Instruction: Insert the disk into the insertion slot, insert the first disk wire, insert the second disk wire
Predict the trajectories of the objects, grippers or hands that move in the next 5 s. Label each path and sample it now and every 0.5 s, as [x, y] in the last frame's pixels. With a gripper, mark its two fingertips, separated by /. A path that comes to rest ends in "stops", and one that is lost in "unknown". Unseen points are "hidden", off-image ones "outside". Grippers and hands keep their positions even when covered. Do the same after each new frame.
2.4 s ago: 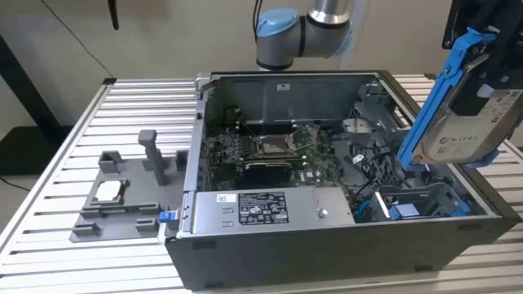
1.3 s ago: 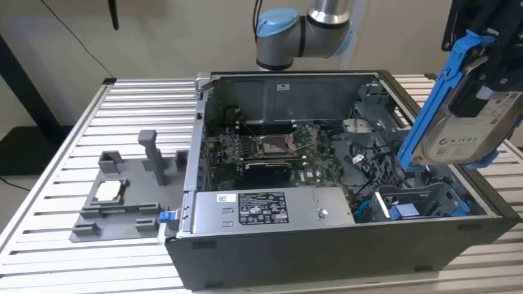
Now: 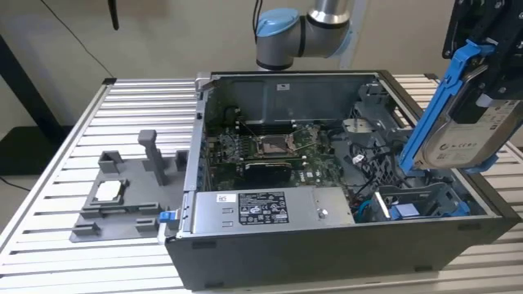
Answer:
hard disk in blue caddy: [472, 115] [472, 116] [472, 116] [471, 118] [469, 122] [466, 127] [464, 132] [461, 138] [459, 142] [459, 143] [456, 146]
gripper: [448, 107]/[461, 120] [448, 109]/[461, 121] [448, 109]/[461, 121] [448, 110]/[461, 123] [445, 115]/[457, 128] [442, 120]/[453, 133] [440, 125]/[452, 138] [439, 130]/[450, 143] [435, 135]/[447, 148] stops

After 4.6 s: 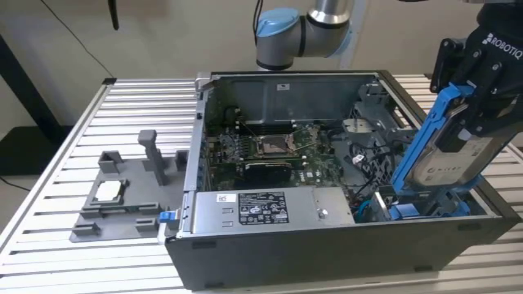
hard disk in blue caddy: [458, 143] [456, 146] [454, 150] [452, 152] [449, 154] [445, 157] [443, 159] [440, 163] [436, 168] [435, 171] [433, 174]
gripper: [435, 135]/[446, 149] [433, 138]/[444, 151] [431, 141]/[442, 155] [430, 143]/[440, 156] [427, 146]/[437, 160] [424, 146]/[433, 160] [423, 148]/[432, 161] [420, 152]/[429, 166] [417, 157]/[426, 170] [414, 162]/[423, 175] [412, 166]/[420, 179]

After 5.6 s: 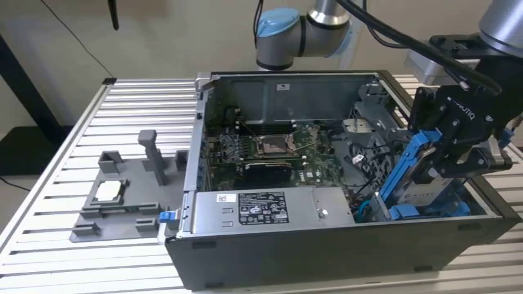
hard disk in blue caddy: [431, 178] [421, 195] [408, 218] stops
gripper: [411, 167]/[419, 180] [411, 167]/[420, 180] [409, 163]/[422, 184] [411, 160]/[424, 181] [413, 155]/[427, 176] [422, 154]/[436, 175] [427, 149]/[442, 170] [430, 143]/[445, 162] [435, 147]/[452, 165] [431, 144]/[447, 161] [430, 144]/[447, 161]

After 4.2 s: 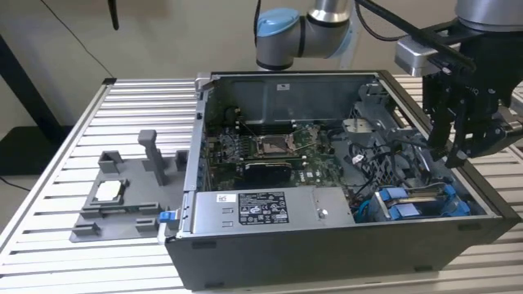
gripper: [434, 146]/[451, 164] [429, 143]/[446, 160] [430, 145]/[447, 162] [430, 146]/[447, 163] [430, 146]/[447, 163] [433, 150]/[443, 160] [435, 153]/[439, 157] [436, 153]/[440, 157] [437, 155]/[441, 159] stops

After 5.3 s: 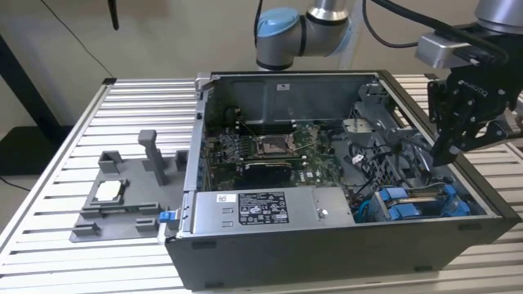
gripper: [438, 157]/[442, 162] [436, 158]/[440, 162] [434, 159]/[438, 163] [434, 162]/[438, 166] [434, 166]/[438, 170] [434, 169]/[439, 174] [433, 170]/[437, 175] [430, 166]/[433, 171] [429, 165]/[433, 170] [434, 166]/[438, 171] [436, 169]/[439, 174]

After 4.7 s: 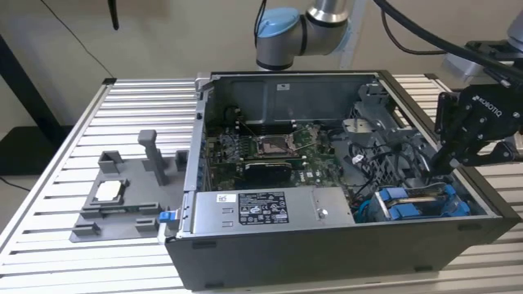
gripper: [435, 167]/[439, 172] [435, 170]/[438, 175] [433, 175]/[437, 179] [433, 178]/[436, 183] [432, 180]/[435, 185] [431, 181]/[435, 186] [431, 181]/[434, 186] stops

